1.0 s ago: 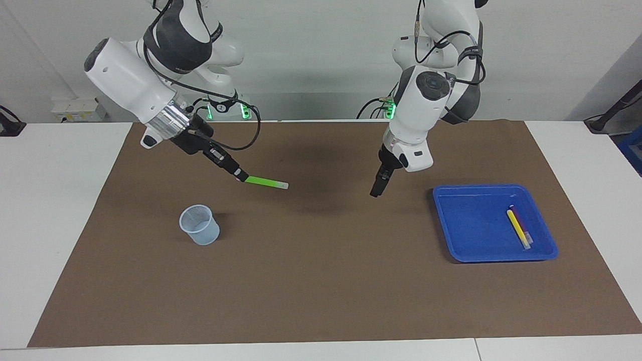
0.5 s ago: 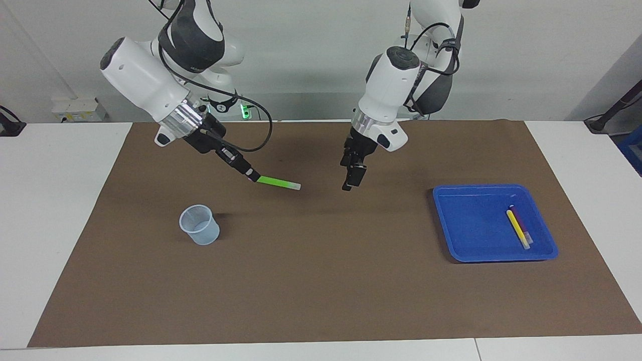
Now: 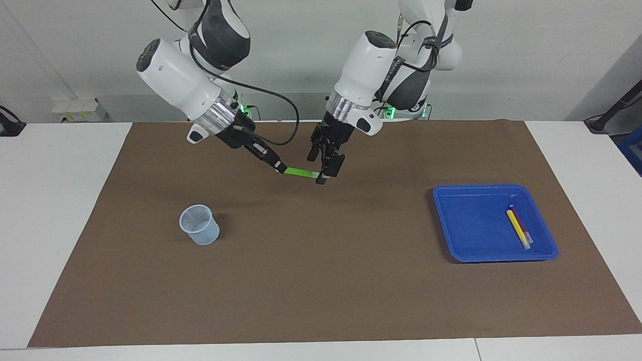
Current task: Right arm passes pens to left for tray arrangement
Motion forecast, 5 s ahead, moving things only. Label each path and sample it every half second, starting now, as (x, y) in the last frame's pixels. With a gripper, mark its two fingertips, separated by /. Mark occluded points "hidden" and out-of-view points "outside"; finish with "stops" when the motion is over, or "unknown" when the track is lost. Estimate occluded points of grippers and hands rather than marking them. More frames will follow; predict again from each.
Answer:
green pen: (302, 172) (305, 171) (305, 171) (305, 171) (306, 171) (308, 171) (336, 171) (395, 180) (453, 183) (491, 189) (492, 204)
robot's left gripper: (319, 183)/(310, 162) (301, 177)/(292, 157) (300, 180)/(293, 164) (300, 179)/(299, 175) (300, 179)/(298, 175) (300, 178)/(299, 174) (329, 177)/(330, 173) (382, 186)/(384, 182) (448, 187)/(451, 184) (481, 185)/(487, 183) (488, 202)/(493, 202)
robot's right gripper: (281, 168)/(284, 170) (287, 166)/(290, 168) (287, 167)/(290, 168) (287, 166)/(290, 168) (287, 166)/(290, 168) (277, 162)/(290, 171) (218, 166)/(241, 171) (164, 153)/(194, 157) (146, 143)/(178, 145) (156, 123)/(189, 123) (142, 126)/(175, 127)

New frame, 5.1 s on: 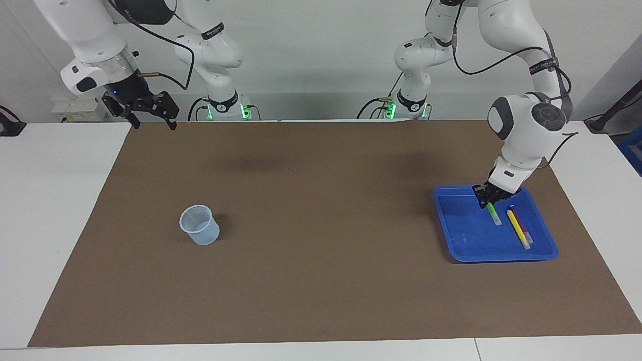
green pen: (490, 208) (463, 219) stops
robot's left gripper: (483, 207)/(489, 206) (455, 219)/(460, 219) (453, 220)/(465, 217) (449, 217)/(474, 212) (466, 200)/(493, 194) (471, 175)/(499, 168) (463, 144)/(493, 139) (459, 128)/(491, 122) (458, 140)/(489, 135) stops

